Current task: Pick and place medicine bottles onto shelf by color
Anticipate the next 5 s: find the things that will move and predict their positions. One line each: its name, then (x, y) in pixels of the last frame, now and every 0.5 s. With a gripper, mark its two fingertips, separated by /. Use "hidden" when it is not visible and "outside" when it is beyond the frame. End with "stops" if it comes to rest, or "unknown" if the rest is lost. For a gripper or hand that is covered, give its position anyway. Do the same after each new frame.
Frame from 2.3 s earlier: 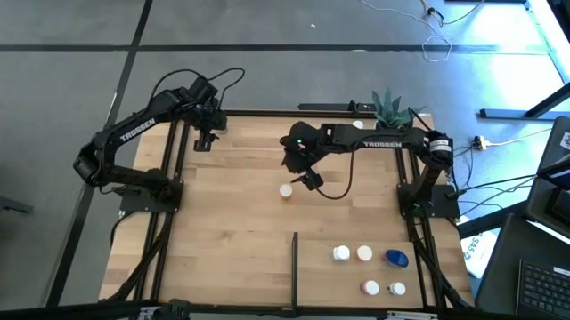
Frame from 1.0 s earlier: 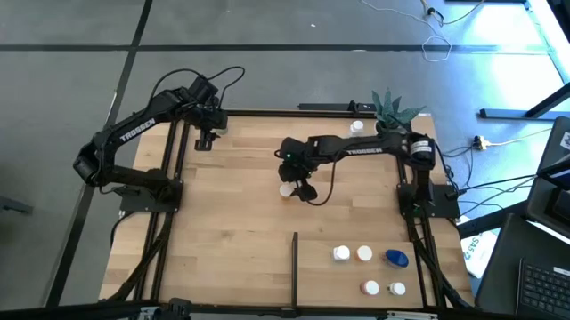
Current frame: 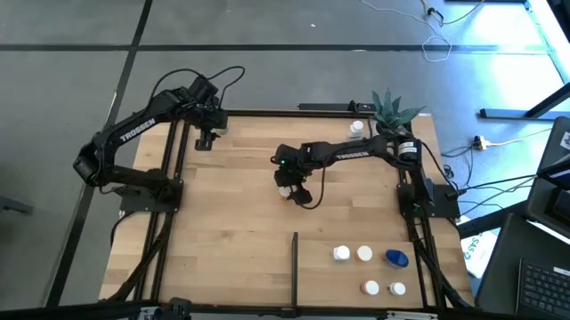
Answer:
orange bottle with white cap: (286, 191) (284, 190) (283, 188) (279, 185) (276, 181) (277, 182) (297, 202) (317, 221) (327, 246) hidden hidden
robot's left gripper: (222, 126)/(221, 136) (232, 136)/(229, 146) (231, 137)/(229, 147) (231, 139)/(229, 149) (233, 147)/(229, 156) (225, 149)/(221, 159) (224, 168)/(217, 178) (221, 199)/(210, 208) (218, 216)/(205, 223) stops
robot's right gripper: (287, 199)/(281, 184) (285, 199)/(280, 183) (284, 197)/(281, 187) (277, 194)/(278, 185) (271, 188)/(272, 179) (275, 192)/(275, 181) (291, 208)/(288, 195) (316, 228)/(315, 213) (322, 253)/(329, 241) (316, 269)/(327, 259) (328, 287)/(340, 283)

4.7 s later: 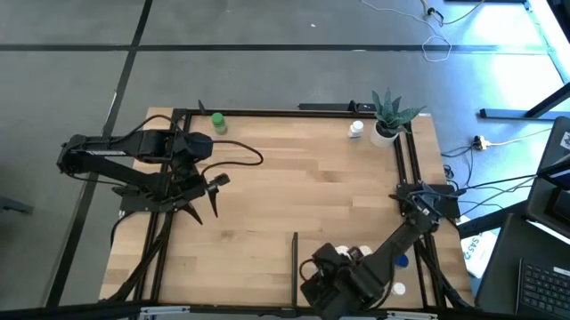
robot's right gripper: (318, 275)/(329, 267) (330, 291)/(343, 288) (326, 290)/(338, 286) (327, 291)/(339, 285) (328, 291)/(339, 285) (326, 288)/(337, 282) (325, 289)/(338, 281) (322, 288)/(335, 280) (319, 283)/(332, 275) (302, 284)/(314, 275) (300, 291)/(313, 284)

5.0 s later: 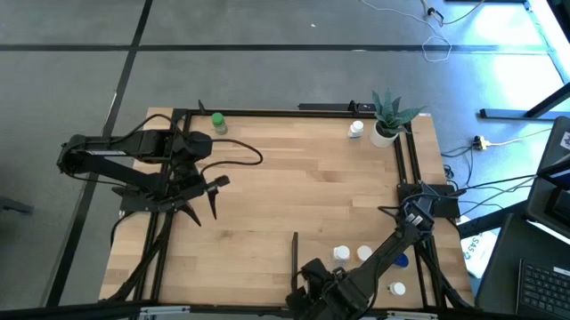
robot's left gripper: (217, 219)/(203, 225) (217, 219)/(203, 225) (217, 219)/(203, 225) (226, 208)/(215, 217) (237, 179)/(232, 188) (241, 165)/(237, 175) (237, 137)/(239, 149) (234, 126)/(238, 135) (235, 122)/(240, 130) stops
robot's right gripper: (300, 291)/(313, 284) (305, 293)/(319, 287) (313, 292)/(327, 285) (308, 284)/(322, 276) (313, 249)/(325, 236) (323, 185)/(331, 169) (321, 139)/(332, 126) (330, 117)/(341, 109) (353, 122)/(361, 114) (353, 130)/(359, 120) (352, 129)/(359, 120)

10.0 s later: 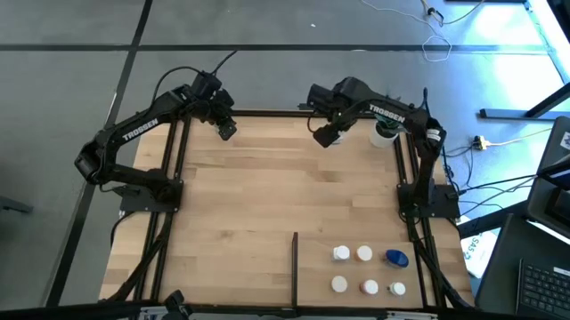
white square medicine bottle: (337, 136) hidden hidden hidden hidden hidden hidden (318, 282) stops
robot's left gripper: (231, 115)/(236, 123) (234, 115)/(239, 123) (252, 145)/(248, 154) (255, 160)/(249, 169) stops
robot's right gripper: (334, 137)/(342, 130) (319, 169)/(328, 163) (321, 205)/(330, 198) (316, 239)/(327, 233) (312, 265)/(323, 259) (315, 276)/(325, 269) (318, 283)/(327, 275) (316, 284)/(327, 275) (313, 286)/(324, 277) (312, 285)/(324, 276) (311, 279)/(322, 270)

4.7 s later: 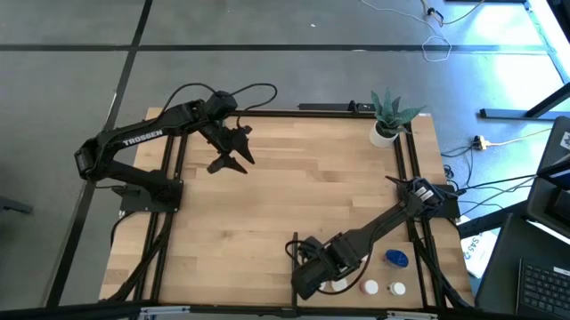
robot's left gripper: (255, 163)/(249, 172) (254, 155)/(252, 163) (233, 120)/(240, 127) (213, 107)/(221, 112) (211, 111)/(220, 113) (214, 115)/(223, 117) stops
robot's right gripper: (310, 281)/(322, 272) (307, 271)/(319, 262) (309, 238)/(320, 229) (307, 201)/(317, 190) (305, 176)/(316, 165) (303, 161)/(315, 150) (298, 171)/(309, 160) (296, 189)/(306, 178) stops

